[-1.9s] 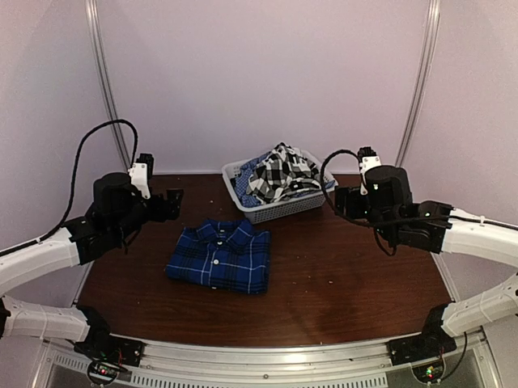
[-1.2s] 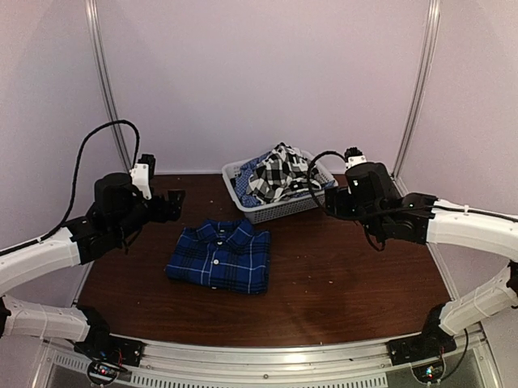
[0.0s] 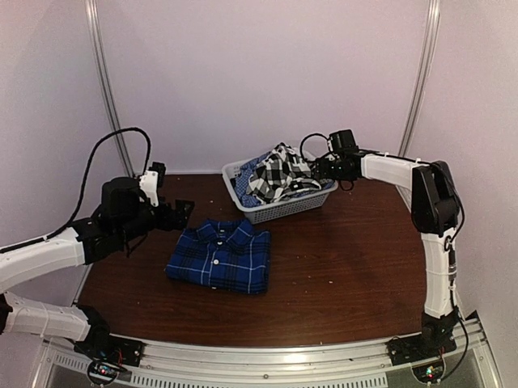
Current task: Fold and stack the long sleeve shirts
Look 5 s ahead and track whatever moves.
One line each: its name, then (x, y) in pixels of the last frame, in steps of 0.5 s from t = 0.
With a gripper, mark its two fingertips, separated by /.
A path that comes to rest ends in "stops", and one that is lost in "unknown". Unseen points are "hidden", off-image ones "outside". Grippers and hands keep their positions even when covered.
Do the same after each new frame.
white laundry basket: (280, 188) (287, 186) (356, 182) (366, 179) (372, 177) stops
dark blue plaid shirt: (220, 256) (220, 256) (220, 256) (220, 256) (220, 256) (220, 256) (215, 255) (171, 245) (151, 240) stops
black and white checked shirt: (282, 175) (289, 174) (364, 171) (373, 168) (378, 167) stops
light blue patterned shirt: (273, 180) (280, 178) (351, 172) (360, 170) (365, 169) stops
left gripper: (172, 203)/(194, 203) (183, 214)/(204, 218) (189, 221)/(209, 224) (206, 229)/(223, 234) (225, 239)/(240, 245) (250, 253)/(265, 260) (266, 265)/(279, 272) (218, 250)/(230, 253) (188, 237)/(200, 239) (167, 242)/(184, 245) (156, 253)/(173, 257)
right gripper: (311, 170)/(319, 167) (328, 176)/(331, 175) (393, 183)/(395, 182) (398, 176)/(401, 175) (401, 173)/(404, 171) (398, 176)/(405, 175) (391, 180)/(403, 178) (373, 185)/(387, 184) (357, 187)/(372, 185) (351, 188)/(367, 186) (344, 191)/(360, 189)

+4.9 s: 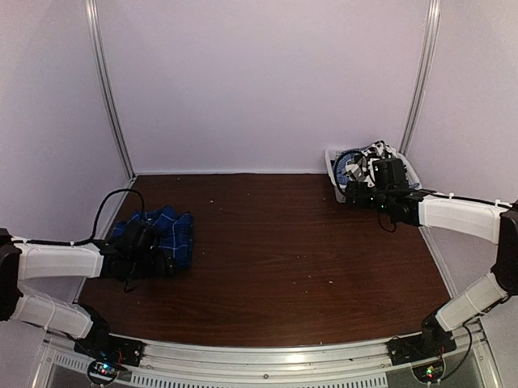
dark blue plaid shirt: (151, 238) (151, 232) (151, 229) (151, 229) (142, 228) (133, 227) (128, 226) stops
black and white checked shirt: (378, 167) (378, 167) (378, 167) (378, 167) (378, 167) (378, 167) (378, 167) (378, 167) (377, 166) (365, 157) (356, 165)
left gripper: (157, 256)/(174, 260) (153, 244)/(168, 246) (162, 227)/(178, 228) (177, 225)/(190, 227) (173, 227)/(184, 229) (165, 213)/(177, 214) (163, 190)/(179, 191) (172, 190)/(188, 192) (178, 192)/(193, 195) stops
right gripper: (345, 191)/(361, 188) (342, 192)/(358, 189) (339, 194)/(356, 192) (338, 197)/(355, 195) (338, 199)/(355, 196) (345, 187)/(360, 185) (357, 166)/(370, 164) (377, 168)/(385, 166) (390, 167)/(392, 165) (372, 109)/(374, 106) (361, 50)/(362, 46)

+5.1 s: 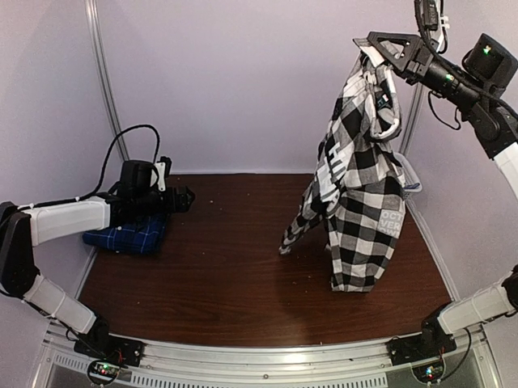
black and white checked shirt: (356, 179) (308, 218) (300, 246) (298, 254) (298, 254) (294, 253) (289, 252) (287, 246) (288, 244) (287, 247) (287, 251)
left gripper: (180, 193)/(195, 196) (180, 198)/(195, 201) (193, 212)/(208, 216) (216, 247)/(228, 256) (226, 262)/(233, 272) (221, 248)/(225, 254) (214, 232)/(217, 235) (209, 210)/(211, 212) (217, 197)/(219, 198) (224, 198)/(225, 199) (229, 204)/(231, 206)
right gripper: (368, 40)/(369, 36) (321, 73)/(323, 69) (342, 155)/(351, 150) (342, 196)/(354, 191) (334, 228)/(344, 221) (342, 226)/(348, 222) (349, 214)/(352, 211) (365, 185)/(366, 183) (370, 180)/(372, 178) (351, 201)/(354, 197) (320, 231)/(326, 223)

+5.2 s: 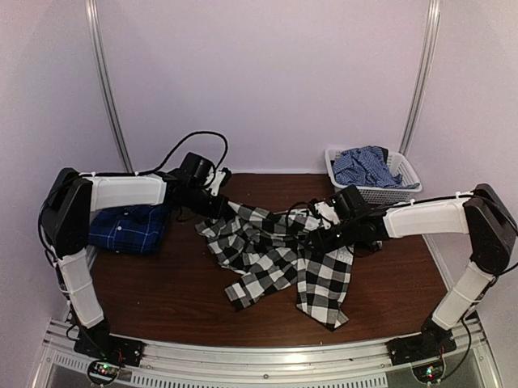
left gripper: (231, 208)/(233, 209) (229, 205)/(230, 206) (226, 204)/(227, 206) (225, 203)/(226, 205) (221, 202)/(222, 203) (210, 208)/(212, 209) (207, 209)/(208, 210) (222, 212)/(223, 213) (227, 211)/(229, 212) stops
right gripper: (305, 245)/(312, 236) (317, 224)/(324, 218) (328, 208)/(336, 203) (332, 224)/(339, 218) (334, 230)/(336, 229) (349, 222)/(350, 221) (363, 216)/(365, 214) (352, 217)/(358, 214) (329, 239)/(337, 231) (322, 260)/(327, 255) (327, 257)/(329, 255)

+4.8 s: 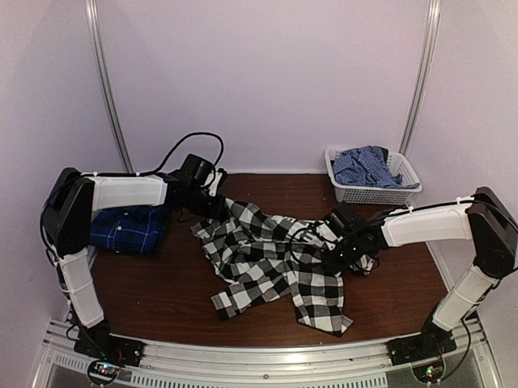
black and white checked shirt: (287, 258) (286, 256) (286, 251) (288, 247) (289, 245) (290, 244) (290, 244) (290, 241) (291, 176) (286, 181) (306, 204)
left gripper: (227, 209)/(229, 210) (227, 213)/(228, 214) (221, 205)/(227, 212) (216, 215)/(222, 225) (228, 220)/(225, 233) (229, 231)/(225, 241) (229, 231)/(230, 233) (229, 217)/(230, 219) (200, 99)/(201, 101) (164, 89)/(165, 92) (108, 97)/(109, 100)
right gripper: (323, 264)/(325, 262) (333, 247)/(334, 246) (353, 223)/(355, 221) (352, 201)/(353, 199) (349, 192)/(351, 190) (349, 191)/(350, 189) (348, 192)/(350, 190) (353, 189)/(354, 187) (404, 95)/(405, 92) (418, 84)/(418, 82) outside

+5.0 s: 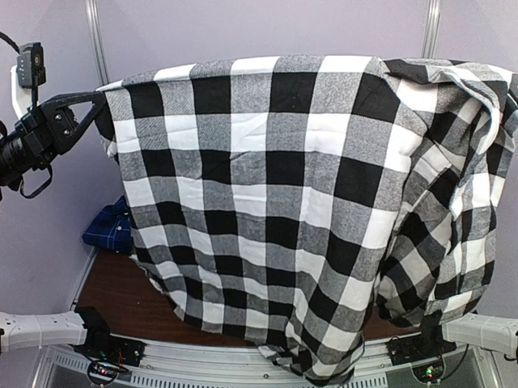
black and white checked shirt: (308, 202) (266, 247) (268, 274) (265, 271) stops
left gripper: (104, 95)/(105, 98) (187, 139)/(188, 142) (211, 202)/(212, 204) (195, 196)/(205, 197) (187, 187)/(201, 188) (197, 200)/(210, 203) (200, 200)/(214, 202) (201, 201)/(215, 203) (202, 207)/(215, 211) (201, 213)/(215, 217) (201, 219)/(215, 224)
right gripper: outside (384, 150)/(385, 147) (339, 192)/(341, 190) (332, 170)/(342, 166) (351, 209)/(361, 204) (357, 229)/(366, 223) (355, 236)/(358, 233) (360, 229)/(362, 228) (367, 206)/(369, 205) (355, 216)/(360, 212) (343, 225)/(351, 219)

